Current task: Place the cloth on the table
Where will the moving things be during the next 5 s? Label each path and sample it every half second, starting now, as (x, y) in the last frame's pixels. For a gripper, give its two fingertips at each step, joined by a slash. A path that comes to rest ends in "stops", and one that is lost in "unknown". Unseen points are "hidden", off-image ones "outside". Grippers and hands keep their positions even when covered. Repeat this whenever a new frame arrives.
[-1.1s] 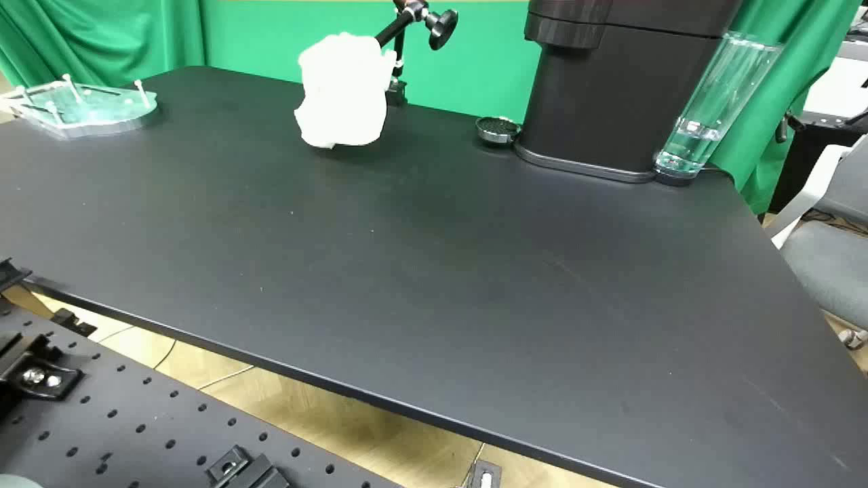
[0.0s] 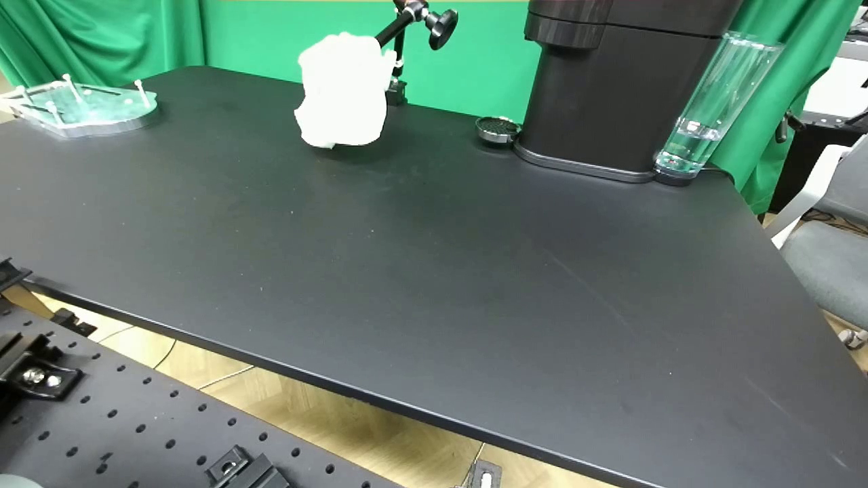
white cloth: (343, 91) (343, 91) (343, 91) (343, 91) (343, 91) (343, 91) (344, 91) (343, 85) (352, 91) (377, 127) (398, 159)
black two-finger gripper: outside outside outside (273, 21)/(342, 27) (269, 40)/(333, 45) (281, 54)/(332, 58) (303, 59)/(322, 61) (318, 40)/(323, 41) (332, 23)/(336, 25) (355, 38)/(358, 40) (376, 57)/(378, 61)

